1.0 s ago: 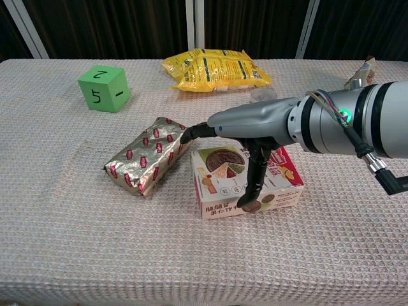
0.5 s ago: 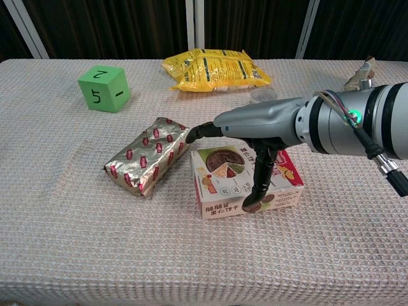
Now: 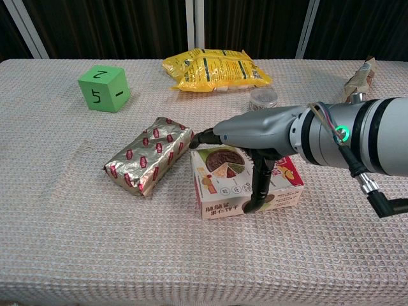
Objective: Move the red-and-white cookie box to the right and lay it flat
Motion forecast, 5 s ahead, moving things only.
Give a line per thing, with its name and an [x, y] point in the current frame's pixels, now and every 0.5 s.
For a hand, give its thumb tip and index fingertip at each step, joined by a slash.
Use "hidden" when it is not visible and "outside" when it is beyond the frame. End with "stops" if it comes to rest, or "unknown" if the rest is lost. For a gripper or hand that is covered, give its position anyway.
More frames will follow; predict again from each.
red-and-white cookie box: [246, 180] [246, 180] [248, 182] [261, 146] [264, 106] [287, 142] [301, 155] [329, 160] [343, 163] [346, 158] [351, 159]
five-fingered robot hand: [245, 210]/[191, 147] [225, 215]/[171, 146] [213, 212]/[166, 143] [232, 168]/[193, 87] [255, 91]/[245, 4] [298, 115]/[260, 52] [314, 135]/[266, 63] [349, 147]/[303, 69] [369, 164]/[325, 81] [376, 168]/[342, 82] [407, 110]/[352, 29]

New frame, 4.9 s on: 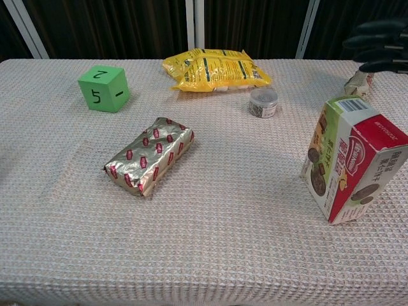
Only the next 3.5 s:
red-and-white cookie box: [351, 159] [351, 159] [351, 159] [351, 159] [353, 152] [313, 122] [282, 96] [312, 143]
five-fingered robot hand: [407, 108]/[357, 29] [407, 118]/[331, 32] [402, 161]/[309, 83] [380, 165]/[296, 91] [381, 159]/[301, 84] [340, 133]/[275, 42] [316, 101]/[298, 15] [351, 150]/[314, 78]

